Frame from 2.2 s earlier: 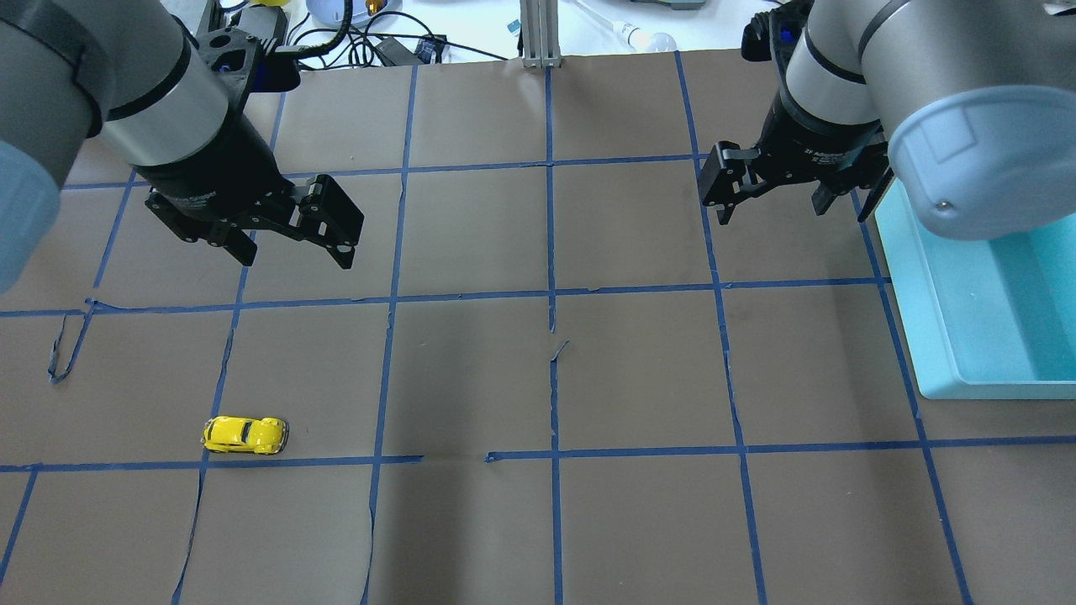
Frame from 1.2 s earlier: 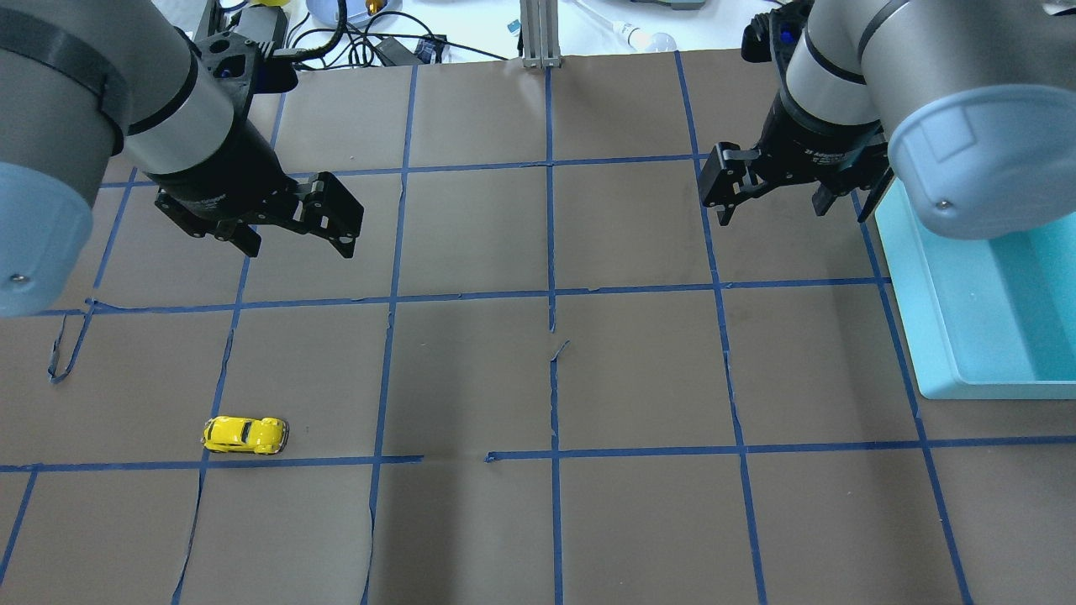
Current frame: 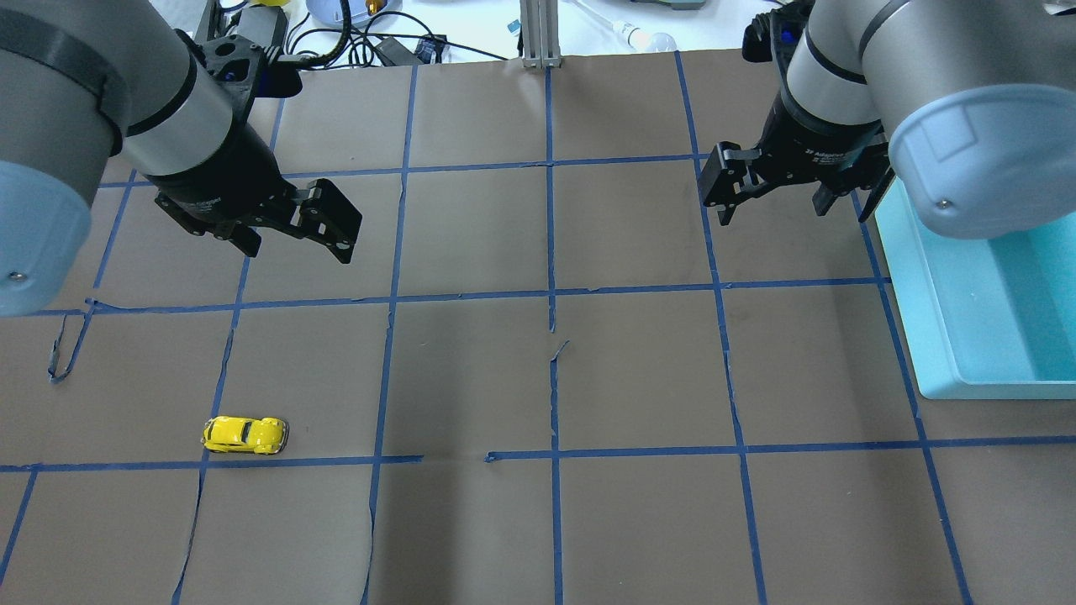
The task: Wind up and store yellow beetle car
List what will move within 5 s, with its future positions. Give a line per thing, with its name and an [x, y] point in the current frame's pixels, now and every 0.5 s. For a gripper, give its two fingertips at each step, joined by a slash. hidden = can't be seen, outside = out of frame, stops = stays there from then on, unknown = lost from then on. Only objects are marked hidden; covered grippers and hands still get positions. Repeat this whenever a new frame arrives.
robot's left gripper: [262, 249]/[346, 254] [261, 251]/[341, 265] [229, 285]/[275, 342] [210, 341]/[206, 407] [241, 383]/[217, 448] [234, 412]/[204, 476] [235, 422]/[210, 486] [239, 389]/[220, 452] [249, 395]/[234, 456] [249, 400]/[235, 457] [247, 414]/[240, 443]

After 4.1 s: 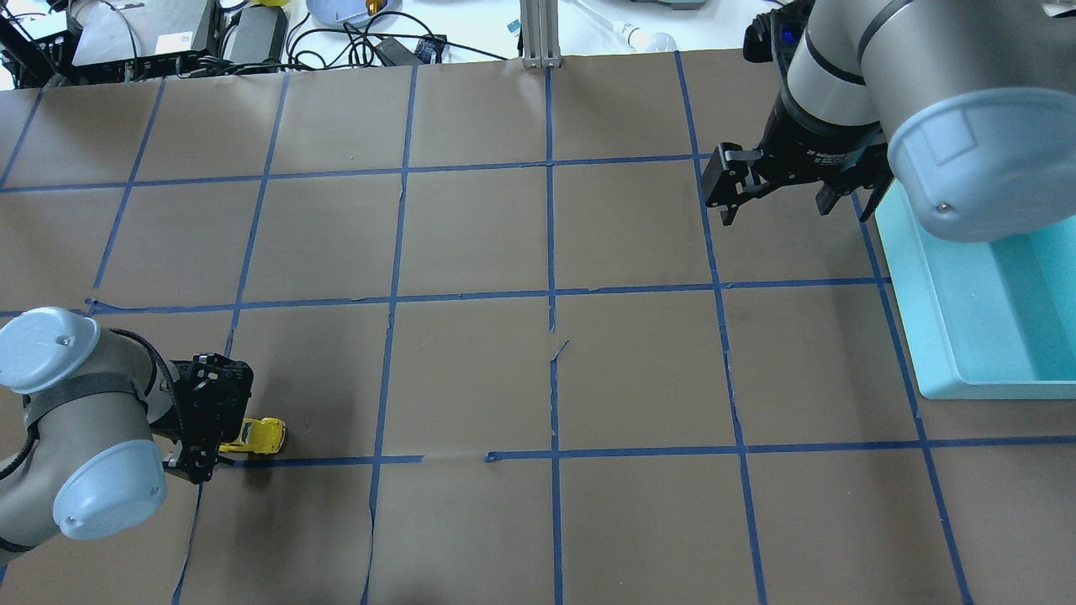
yellow toy beetle car: [245, 435] [245, 435] [240, 430] [239, 427] [232, 427] [223, 427] [213, 427] [201, 426] [192, 428] [185, 428] [178, 427]
robot's left gripper: [248, 396]/[234, 457] [249, 407]/[238, 452] [246, 413]/[239, 439] [243, 409]/[237, 435] [244, 409]/[238, 435] [238, 408]/[233, 434] [219, 411]/[214, 437] [206, 408]/[200, 433] [196, 412]/[190, 437] [190, 408]/[183, 433] [183, 410]/[177, 435]

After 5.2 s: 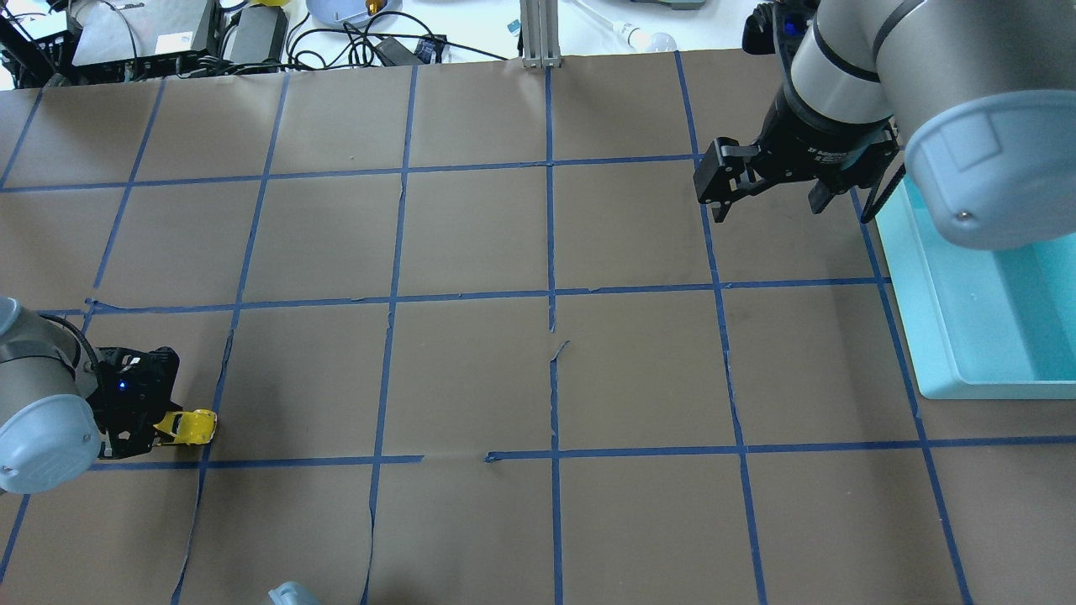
yellow toy beetle car: [175, 427] [170, 428] [169, 427] [207, 425] [244, 424] [357, 419] [518, 412] [680, 404] [703, 403] stops
robot's left gripper: [181, 412]/[175, 437] [176, 412]/[170, 437] [173, 410]/[166, 435] [173, 409]/[165, 437] [164, 391]/[146, 450] [164, 391]/[146, 451] [166, 394]/[150, 455] [166, 373]/[165, 430] [190, 300]/[220, 342] [222, 264]/[291, 290] [268, 258]/[356, 262]
robot's right gripper: [720, 212]/[810, 205] [720, 213]/[810, 205] [722, 212]/[812, 205] [723, 213]/[813, 205] [721, 212]/[812, 205] [724, 222]/[815, 215] [732, 242]/[825, 235] [735, 250]/[827, 243] [733, 265]/[819, 245] [731, 315]/[790, 269] [728, 388]/[755, 330]

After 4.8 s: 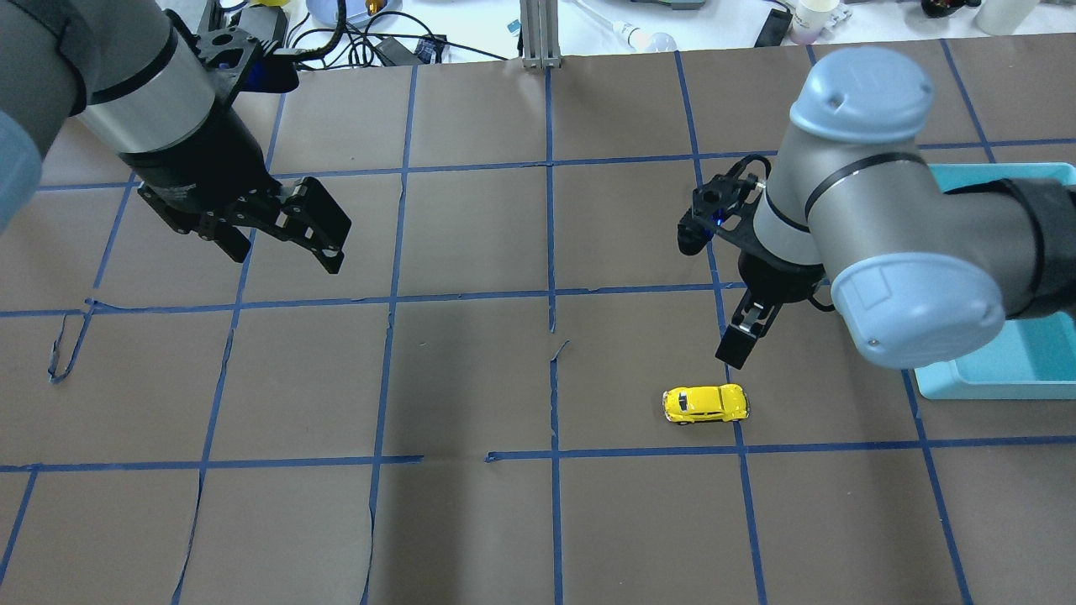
yellow toy beetle car: [704, 403] [704, 403] [704, 403] [704, 403] [708, 393] [714, 380] [795, 296] [891, 234] [956, 230] [997, 240] [974, 264]
robot's left gripper: [250, 256]/[335, 265] [276, 263]/[367, 261] [274, 241]/[365, 239] [273, 220]/[363, 218] stops
robot's right gripper: [731, 359]/[767, 303] [724, 419]/[740, 357] [717, 423]/[721, 361] [711, 420]/[711, 358] [707, 416]/[707, 370] [715, 393]/[716, 364] [793, 309]/[798, 281] [928, 236]/[932, 206] [1016, 247]/[1016, 218] [1001, 260]/[997, 232] [991, 270]/[985, 242]

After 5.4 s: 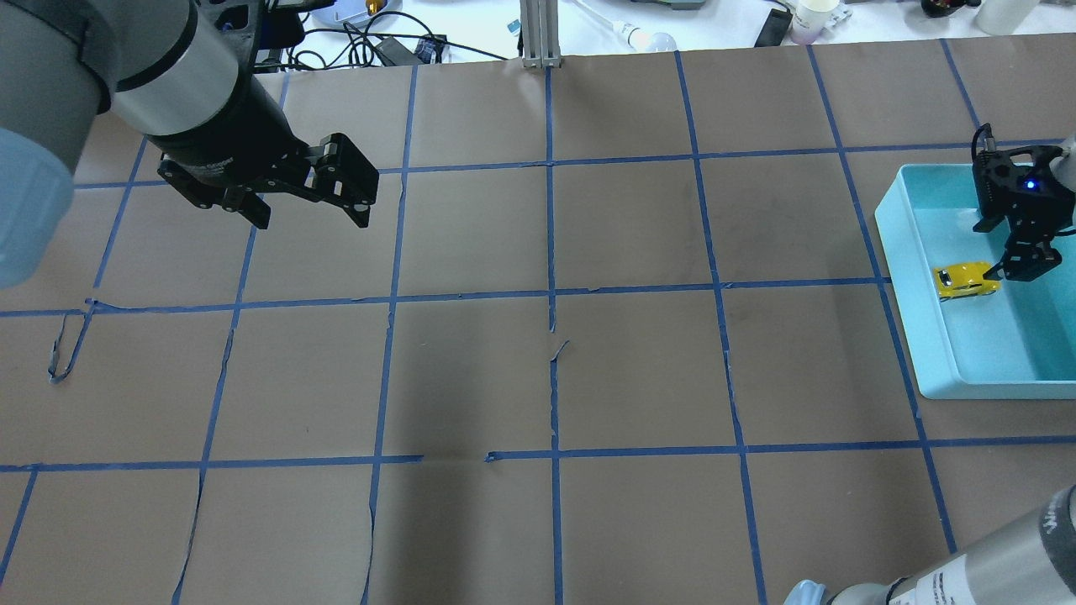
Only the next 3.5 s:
robot's right gripper: [995, 273]/[988, 231] [1026, 252]/[1035, 194] [1033, 249]/outside [1025, 236]/outside [926, 218]/[1009, 205] [861, 213]/[948, 215] [800, 221]/[889, 228] [768, 232]/[855, 235]

